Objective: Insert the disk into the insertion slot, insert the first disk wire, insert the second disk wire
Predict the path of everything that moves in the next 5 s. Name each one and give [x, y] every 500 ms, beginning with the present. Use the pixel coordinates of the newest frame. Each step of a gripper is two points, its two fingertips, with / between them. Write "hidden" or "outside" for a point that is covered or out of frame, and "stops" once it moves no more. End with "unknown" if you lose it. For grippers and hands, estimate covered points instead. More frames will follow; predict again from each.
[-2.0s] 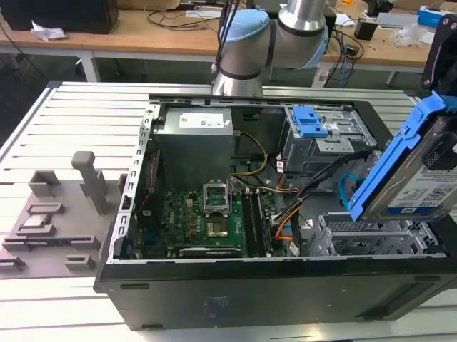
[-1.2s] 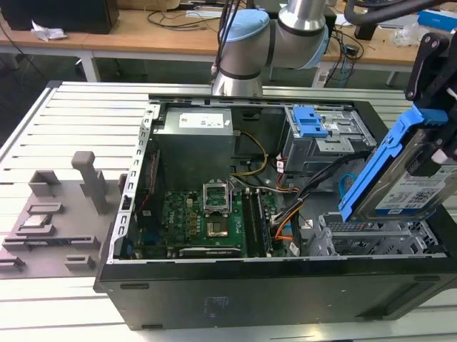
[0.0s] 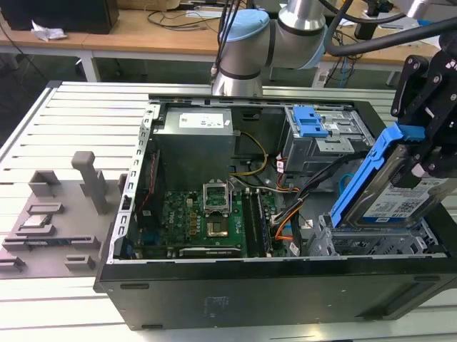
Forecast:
hard disk in blue caddy: [405, 180] [401, 183] [396, 187] [391, 193] [383, 200] [378, 206] [365, 223] [348, 249] stops
black two-finger gripper: [403, 187]/[401, 178] [398, 189]/[396, 180] [394, 191]/[392, 183] [388, 198]/[386, 189] [382, 205]/[380, 197] [377, 211]/[375, 202] [376, 214]/[371, 199] [376, 215]/[367, 190] [374, 211]/[367, 193] [372, 206]/[369, 198] [373, 205]/[371, 200]

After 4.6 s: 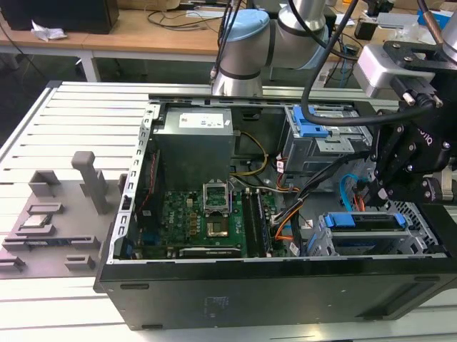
black two-finger gripper: [372, 205]/[370, 199] [373, 205]/[371, 200] [377, 203]/[375, 198] [384, 199]/[382, 194] [391, 194]/[388, 189] [389, 188]/[383, 182] [387, 187]/[374, 178] [381, 191]/[368, 182] [376, 193]/[365, 185] [372, 195]/[366, 187] [370, 195]/[366, 188]

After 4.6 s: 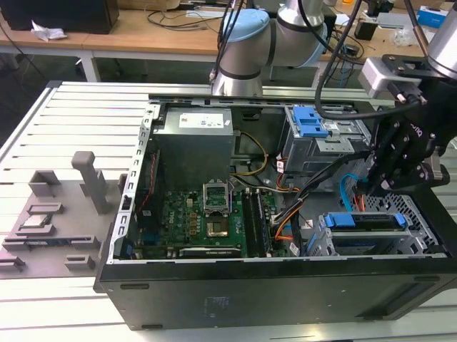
multicoloured power wire with black connector: [363, 195] [363, 195] [363, 195] [365, 199] [369, 204] stops
black two-finger gripper: [371, 195]/[366, 187] [370, 194]/[366, 188] [368, 194]/[366, 188] [373, 203]/[371, 197] [380, 215]/[378, 209] [381, 217]/[379, 211] [381, 218]/[379, 212] [381, 219]/[379, 213] [380, 220]/[378, 214] [380, 221]/[378, 215] [390, 205]/[388, 200]

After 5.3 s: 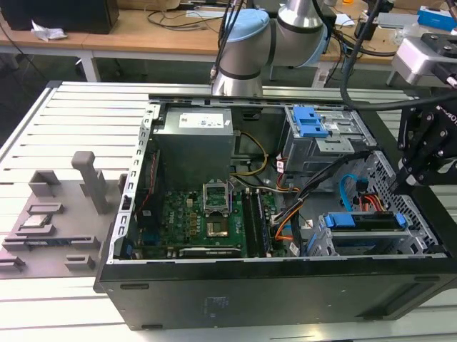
black two-finger gripper: [398, 194]/[396, 188] [398, 194]/[396, 188] [399, 195]/[394, 185] [400, 195]/[392, 182] [398, 193]/[391, 180] [381, 192]/[376, 181] [364, 191]/[360, 183] [362, 192]/[358, 184] [360, 192]/[357, 185] [358, 196]/[356, 189] [358, 202]/[356, 196]

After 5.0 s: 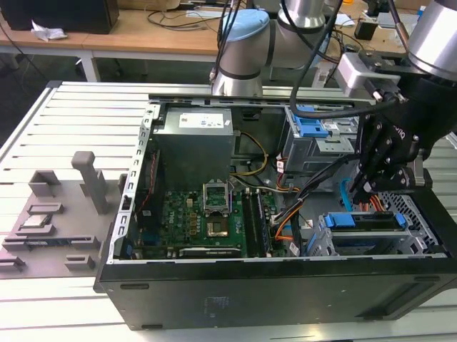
black two-finger gripper: [358, 202]/[356, 196] [362, 208]/[360, 202] [365, 212]/[363, 207] [366, 214]/[364, 208] [367, 215]/[365, 209] [368, 217]/[366, 211] [368, 217]/[366, 211] [367, 218]/[365, 212] [367, 219]/[365, 214] [369, 214]/[367, 209] [371, 209]/[369, 203]

